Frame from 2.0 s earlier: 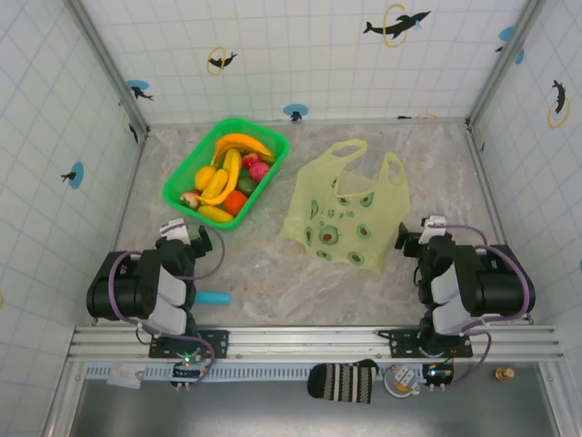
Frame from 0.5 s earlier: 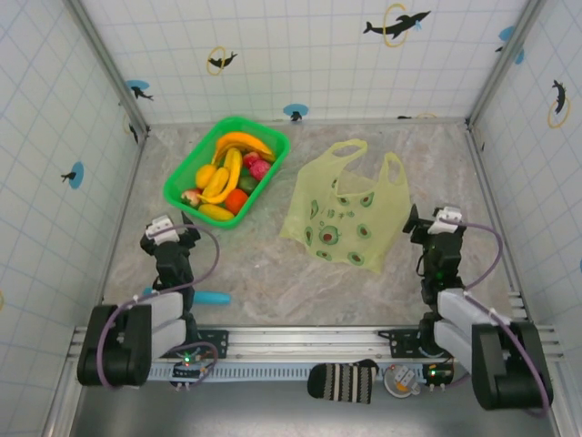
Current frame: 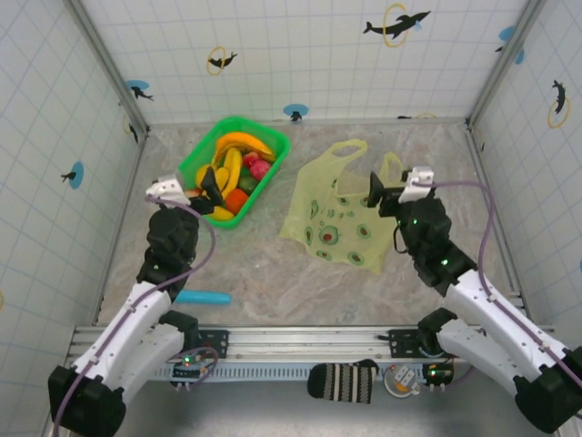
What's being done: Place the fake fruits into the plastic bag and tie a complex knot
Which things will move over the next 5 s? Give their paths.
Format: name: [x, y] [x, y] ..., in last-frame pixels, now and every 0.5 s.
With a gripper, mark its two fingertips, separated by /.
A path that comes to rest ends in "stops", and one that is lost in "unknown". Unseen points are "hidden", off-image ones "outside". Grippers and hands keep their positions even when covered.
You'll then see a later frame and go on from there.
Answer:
yellow avocado-print plastic bag: [346, 211] [346, 211] [346, 211] [351, 217] [359, 226] [363, 227] [364, 218] [366, 192] [354, 197] [332, 208] [322, 190]
green basket of fake fruit: [227, 172] [227, 172] [227, 172] [248, 168] [276, 163] stops
yellow banana: [227, 183] [227, 183] [227, 183] [247, 178] [274, 170] [274, 170] [274, 170] hidden hidden [274, 170] [274, 170]
yellow lemon: [206, 176] hidden hidden hidden [256, 158] hidden hidden hidden [256, 158] [256, 158] hidden
robot's left gripper: [176, 177]/[210, 169] [239, 152]/[266, 142] [277, 141]/[298, 131] [299, 148]/[318, 138] [319, 159]/[341, 155] [286, 138]/[312, 134] [317, 153]/[340, 156] [352, 137]/[371, 149] [361, 149]/[361, 149] [327, 157]/[328, 158] [325, 146]/[326, 147]
robot's right gripper: [374, 175]/[411, 174] [387, 183]/[415, 195] [405, 191]/[427, 207] [404, 194]/[426, 211] [389, 155]/[405, 170] [375, 151]/[380, 159] [375, 138]/[375, 138] [362, 114]/[362, 114] [358, 107]/[371, 121] [382, 163]/[387, 168] [329, 241]/[329, 241]

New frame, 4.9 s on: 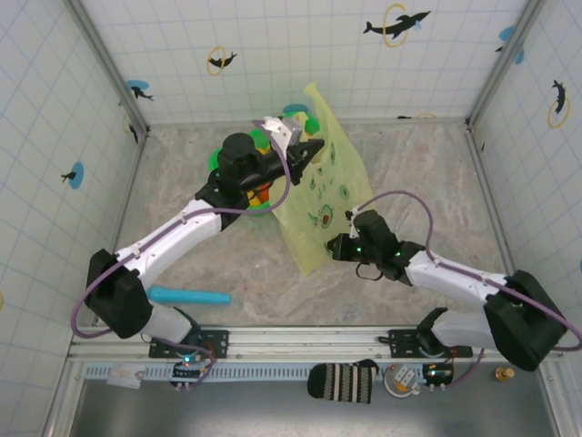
yellow avocado-print plastic bag: [322, 188] [323, 196] [321, 195] [321, 190] [323, 181] [325, 173] [321, 183] [317, 193] [315, 203] [318, 209] [320, 212]
robot's left gripper: [323, 143]/[323, 143] [317, 153]/[329, 162] [301, 135]/[309, 127] [295, 122]/[300, 110] [311, 103]/[311, 103] [322, 187]/[322, 187] [295, 245]/[295, 245] [292, 250]/[292, 250] [285, 229]/[286, 229] [290, 213]/[290, 213] [286, 228]/[286, 228]
robot's right gripper: [329, 244]/[329, 244] [326, 244]/[326, 244] [328, 247]/[328, 247] [325, 246]/[325, 246] [328, 240]/[328, 240] [308, 221]/[317, 220] [311, 227]/[316, 223] [305, 207]/[310, 205] [322, 216]/[329, 213] [301, 224]/[321, 214] [316, 162]/[326, 158]

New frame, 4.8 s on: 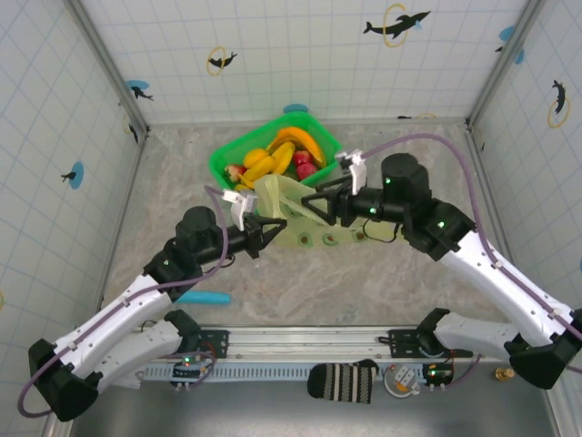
yellow avocado-print plastic bag: [320, 213] [319, 211] [318, 209] [321, 208] [325, 207] [319, 206] [320, 208] [330, 214] [316, 218] [277, 204] [248, 178]
green basket of fake fruit: [276, 163] [276, 163] [276, 163] [276, 163] [276, 163] [276, 163] [285, 164] [309, 166] [342, 171] [368, 177] [377, 178]
yellow banana: [274, 170] [274, 170] [274, 170] [274, 170] [274, 170] [274, 170] [282, 171] [304, 173] [338, 179] [364, 186] [369, 188]
yellow lemon: [256, 158] [256, 158] [256, 158] [256, 158] [256, 158] [256, 158] [264, 159] [285, 159] [319, 161] [347, 165] [354, 166]
robot's left gripper: [285, 222]/[285, 222] [288, 233]/[288, 233] [291, 232]/[292, 232] [287, 230]/[287, 230] [278, 230]/[278, 230] [273, 243]/[273, 243] [274, 248]/[274, 248] [270, 242]/[270, 242] [245, 204]/[245, 204] [227, 141]/[228, 141] [228, 111]/[228, 111]
robot's right gripper: [303, 201]/[317, 191] [289, 158]/[295, 159] [271, 164]/[273, 152] [292, 173]/[290, 136] [293, 100]/[296, 85] [320, 106]/[343, 106] [308, 159]/[332, 159] [342, 160]/[365, 161] [400, 184]/[424, 191] [437, 191]/[462, 204] [348, 185]/[355, 184]

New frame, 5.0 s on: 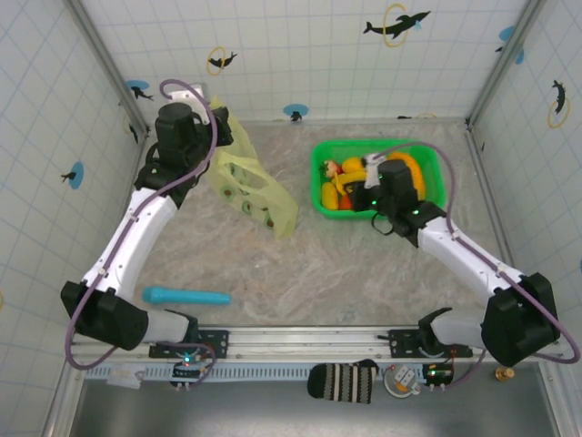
yellow avocado-print plastic bag: [248, 178] [250, 183] [252, 189] [254, 191] [256, 188] [251, 191] [254, 190] [254, 189] [257, 188] [259, 187] [261, 186]
green basket of fake fruit: [377, 178] [377, 178] [377, 178] [378, 179] [378, 182] [377, 211] stops
yellow banana: [369, 188] [369, 188] [369, 188] [369, 188] [368, 190] [372, 217] [372, 217] [372, 216] [374, 207] [345, 204] [297, 195]
yellow lemon: [354, 166] [354, 166] [354, 166] [353, 167] [353, 169] [347, 199] stops
robot's left gripper: [227, 111]/[228, 111] [235, 129]/[235, 129] [233, 155]/[233, 155] [239, 157]/[239, 157] [231, 152]/[231, 152] [226, 144]/[227, 144] [227, 144]/[227, 144] [229, 145]/[229, 145] [231, 146]/[231, 146] [236, 146]/[236, 146] [240, 146]/[240, 146]
robot's right gripper: [346, 186]/[352, 185] [276, 212]/[282, 207] [296, 178]/[312, 171] [343, 183]/[343, 183] [348, 209]/[348, 209] [353, 243]/[355, 243] [335, 219]/[355, 215] [340, 226]/[349, 224] [349, 210]/[350, 209] [351, 170]/[352, 170] [284, 187]/[284, 187]

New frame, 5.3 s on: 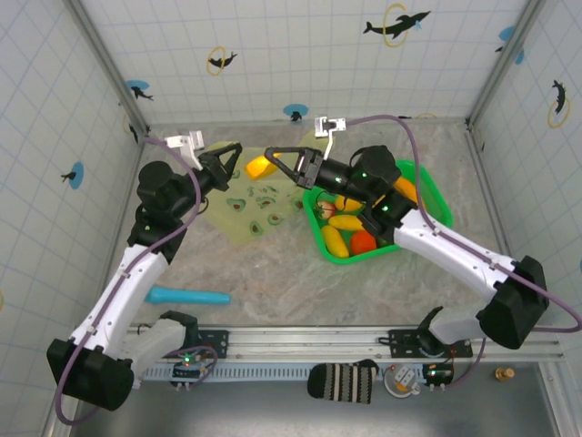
yellow banana: [273, 164] [276, 169] [266, 186] [260, 203] stops
robot's left gripper: [240, 146]/[240, 146] [240, 142]/[240, 142] [244, 144]/[244, 144] [245, 145]/[245, 145] [245, 153]/[245, 153] [246, 153]/[246, 153] [253, 156]/[253, 156] stops
robot's right gripper: [268, 152]/[268, 151] [275, 147]/[276, 147] [256, 174]/[258, 173] [251, 172]/[267, 167] [291, 172]/[303, 163] [340, 210]/[358, 206] [339, 212]/[364, 200] [338, 206]/[361, 193] [342, 202]/[365, 193] [355, 191]/[379, 190] [349, 199]/[369, 197]

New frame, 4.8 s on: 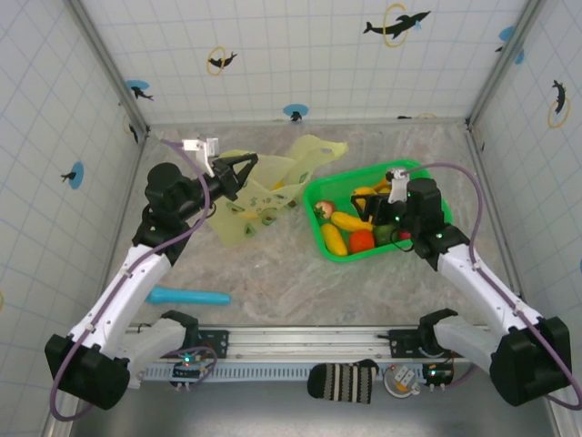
yellow lemon: [365, 198] [307, 178] [277, 172] [271, 173] [269, 182] [267, 193] [265, 204] stops
robot's right gripper: [353, 198]/[374, 196] [300, 190]/[317, 178] [262, 176]/[281, 167] [260, 175]/[280, 169] [259, 173]/[281, 167] [258, 173]/[282, 166] [274, 154]/[289, 148] [327, 194]/[341, 188] [347, 220]/[370, 217] [346, 229]/[377, 229] [349, 239]/[375, 239]

